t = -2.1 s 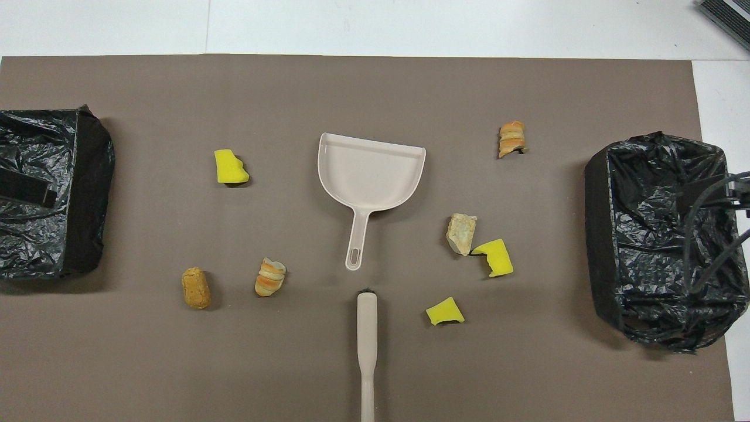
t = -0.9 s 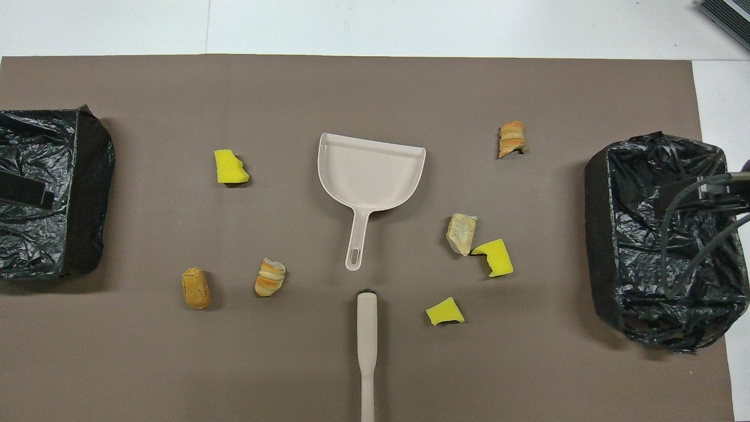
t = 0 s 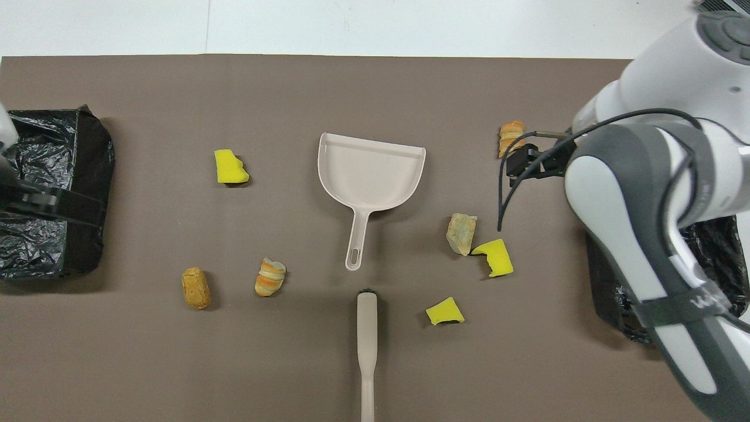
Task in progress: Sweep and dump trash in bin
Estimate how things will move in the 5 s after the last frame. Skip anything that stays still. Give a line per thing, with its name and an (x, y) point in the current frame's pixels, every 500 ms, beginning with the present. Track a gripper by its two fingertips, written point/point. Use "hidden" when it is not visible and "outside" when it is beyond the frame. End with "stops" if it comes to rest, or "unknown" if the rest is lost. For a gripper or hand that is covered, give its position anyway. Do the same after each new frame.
beige dustpan: (369, 185) (369, 185) (369, 185) (369, 185) (371, 186) (377, 184) (380, 170) (406, 168) (414, 192) (401, 233) (396, 240)
beige hand brush: (367, 361) (367, 361) (367, 361) (367, 361) (367, 361) (366, 362) (350, 359) (305, 343) (286, 332) (260, 289) (228, 213)
striped bread roll: (271, 277) (271, 277) (271, 277) (271, 277) (271, 277) (271, 277) (271, 277) (271, 277) (271, 277) (257, 254) (247, 243)
robot's left gripper: (99, 218)/(31, 208) (240, 313)/(181, 299) (339, 369)/(287, 358) (377, 388)/(330, 381) (378, 393)/(337, 389) (368, 397)/(351, 395) (357, 394)/(344, 393) (297, 376)/(284, 373) (264, 351)/(253, 348) (247, 304)/(236, 300) (204, 219)/(193, 214)
robot's right gripper: (563, 189)/(512, 182) (473, 195)/(426, 182) (398, 226)/(356, 207) (366, 241)/(329, 227) (366, 242)/(346, 235) (371, 229)/(356, 226) (423, 203)/(408, 207) (463, 202)/(452, 214) (478, 213)/(474, 228) (452, 229)/(451, 245) (451, 228)/(451, 244)

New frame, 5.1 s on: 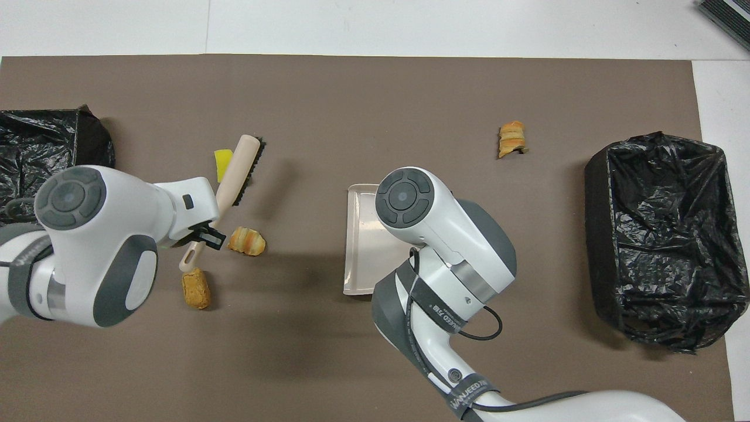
beige hand brush: (223, 199) (185, 143) (177, 174) (192, 201) (196, 225) (166, 241) (141, 294) (157, 320) (212, 292) (246, 270) (283, 276)
yellow sponge piece: (231, 168) (231, 168) (235, 175) (249, 196) (265, 215) (269, 218) (270, 218) (270, 218) (273, 215) (281, 208) (307, 204)
striped bread roll: (246, 241) (246, 241) (246, 241) (246, 241) (246, 241) (246, 241) (246, 241) (246, 241) (253, 239) (271, 234) (312, 243)
brown oval nugget: (196, 287) (196, 287) (196, 287) (196, 287) (196, 287) (196, 287) (196, 287) (204, 284) (233, 276) (268, 271) (275, 274)
robot's left gripper: (194, 205)/(183, 198) (156, 158)/(148, 148) (155, 203)/(148, 193) (163, 220)/(156, 211) (183, 255)/(174, 246) (156, 272)/(142, 266) (119, 335)/(103, 337) (174, 352)/(161, 358) (228, 310)/(217, 316) (258, 299)/(246, 299) (303, 305)/(291, 304)

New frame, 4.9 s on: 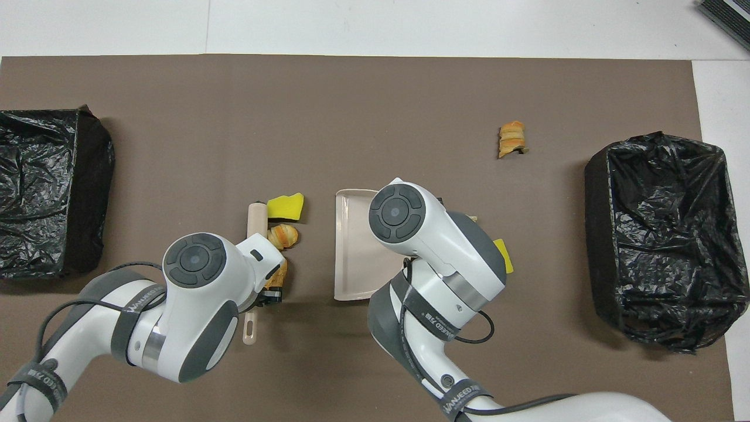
beige dustpan: (386, 245) (385, 245) (385, 244) (384, 244) (384, 244) (384, 244) (384, 244) (386, 241) (411, 229) (460, 205) (508, 189)
beige hand brush: (253, 271) (322, 287) (328, 301) (319, 315) (300, 318) (330, 299) (361, 297) (339, 309) (333, 306) (326, 305) (322, 306)
yellow sponge piece: (285, 207) (335, 201) (342, 204) (346, 206) (346, 206) (349, 207) (371, 210) (372, 210) (396, 197) (445, 172) (492, 154)
striped bread roll: (281, 237) (356, 250) (377, 251) (390, 252) (390, 252) (391, 251) (393, 247) (393, 246) (418, 234) (470, 210) (518, 194)
brown oval nugget: (275, 274) hidden hidden hidden (327, 276) (335, 274) hidden (376, 266) (402, 255) (457, 235) (505, 220)
robot's left gripper: (290, 306)/(278, 305) (352, 313)/(340, 312) (355, 336)/(342, 335) (300, 356)/(287, 356) (321, 330)/(309, 334) (362, 311)/(350, 314) (369, 338)/(356, 340) (344, 337)/(331, 339) (332, 334)/(319, 335) stops
robot's right gripper: (442, 232)/(442, 248) (443, 234)/(444, 250) (445, 234)/(445, 249) (443, 234)/(443, 249) (443, 234)/(443, 249) (444, 234)/(444, 249) (444, 234)/(444, 249) (444, 234)/(443, 249) (469, 213)/(470, 228) (534, 187)/(536, 204) (633, 170)/(635, 188)

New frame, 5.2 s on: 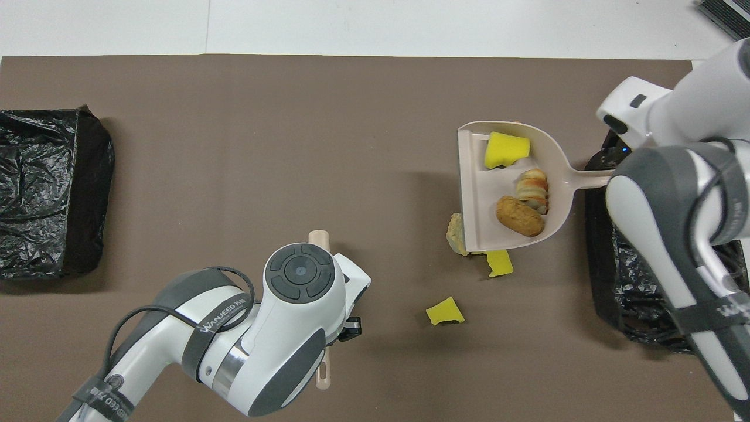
beige dustpan: (523, 185) (687, 204) (719, 219) (707, 223) (733, 238) (721, 218) (663, 182) (608, 161) (513, 157) (487, 171) (473, 180)
beige hand brush: (321, 307) (319, 310) (320, 321) (324, 331) (324, 331) (324, 328) (325, 327) (325, 325) (323, 314) (313, 344) (308, 368)
yellow sponge piece: (506, 149) (671, 167) (702, 181) (667, 183) (646, 189) (640, 191) hidden (640, 191) hidden hidden hidden
striped bread roll: (532, 190) (697, 206) (733, 217) (696, 218) (650, 222) (637, 223) hidden (637, 223) hidden hidden hidden
brown oval nugget: (519, 216) (689, 235) (720, 244) (679, 243) (646, 249) (637, 258) (637, 258) (637, 258) hidden hidden hidden
robot's left gripper: (328, 338)/(315, 339) (327, 339)/(314, 340) (329, 351)/(316, 352) (330, 363)/(317, 363) (330, 362)/(317, 362) (332, 359)/(319, 360) (332, 358)/(319, 359) (333, 354)/(320, 355) (334, 337)/(322, 339) (316, 383)/(303, 384) (316, 407)/(304, 407)
robot's right gripper: (667, 171)/(670, 189) outside outside outside outside outside outside/(747, 215) (632, 200)/(619, 212) (550, 217)/(535, 222) (520, 234)/(504, 238) (510, 242)/(494, 246)

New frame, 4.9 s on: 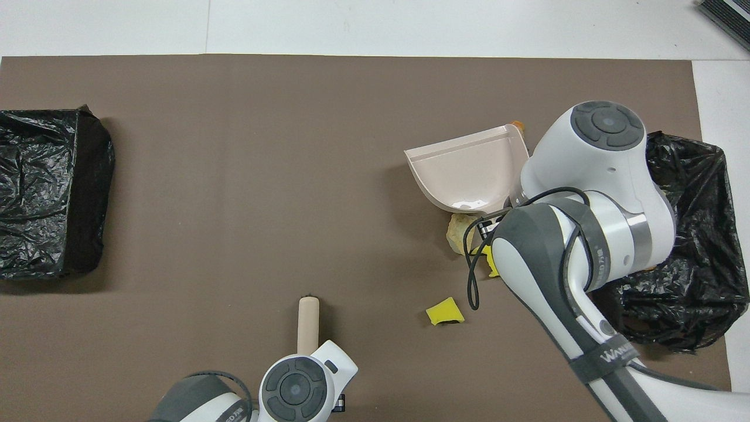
beige dustpan: (472, 178) (464, 184) (433, 185) (412, 184) (343, 189) (339, 186) stops
beige hand brush: (307, 368) (314, 367) (322, 363) (322, 363) (322, 363) (322, 363) (322, 363) hidden (323, 364) (327, 366) (344, 348)
robot's left gripper: (314, 408)/(301, 409) (320, 398)/(292, 399) (300, 340)/(250, 339) (183, 261)/(127, 252) (98, 213)/(31, 199) (93, 215)/(24, 201) (93, 214)/(25, 200) (90, 213)/(21, 200) (85, 211)/(16, 199) stops
robot's right gripper: (509, 241)/(494, 245) (490, 243)/(474, 245) (451, 241)/(435, 242) (404, 246)/(388, 245) (341, 241)/(326, 240) (340, 228)/(312, 224) (360, 275)/(311, 270) (339, 369)/(294, 358) (343, 414)/(303, 402) (323, 412)/(310, 407) (330, 389)/(317, 383)

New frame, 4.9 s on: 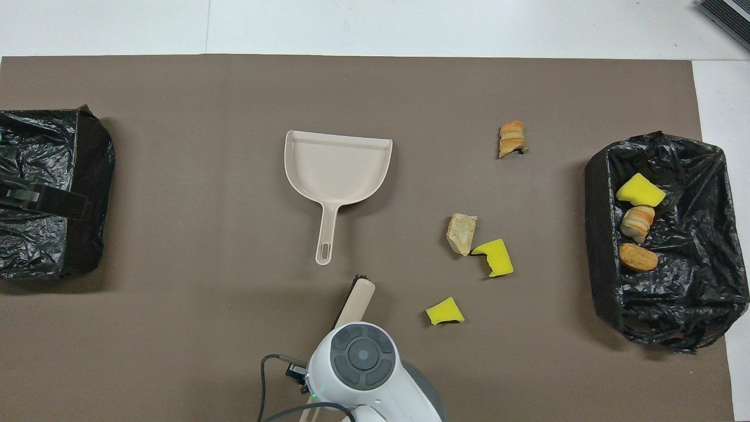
beige dustpan: (336, 183) (336, 183) (336, 183) (336, 183) (336, 183) (336, 183) (333, 180) (309, 194) (312, 229) (317, 239) (338, 244)
beige hand brush: (335, 352) (380, 335) hidden (579, 204) (582, 158) (550, 160) (507, 195) hidden (506, 244) (516, 256) (512, 280)
golden croissant piece: (512, 138) (512, 138) (512, 138) (512, 138) (512, 138) (506, 145) (471, 181) (426, 217) (416, 225) stops
pale bread chunk: (461, 233) (461, 233) (461, 233) (461, 233) (461, 233) (461, 233) (461, 233) hidden (448, 249) stops
robot's left gripper: (82, 210)/(13, 198) (81, 193)/(11, 181) (97, 197)/(29, 183) (276, 214)/(223, 203) (339, 220)/(295, 214) (343, 231)/(315, 228) (326, 227)/(312, 224) (263, 228)/(252, 217) (247, 249)/(244, 234) (268, 253)/(267, 239) (281, 256)/(280, 241)
robot's right gripper: (324, 392)/(311, 387) (416, 363)/(401, 358) (539, 309)/(523, 309) (606, 227)/(591, 233) (608, 176)/(596, 183) (567, 178)/(556, 186) (538, 207)/(529, 216) (485, 254)/(475, 262) (520, 268)/(506, 273) (532, 307)/(518, 307) (519, 319)/(506, 316)

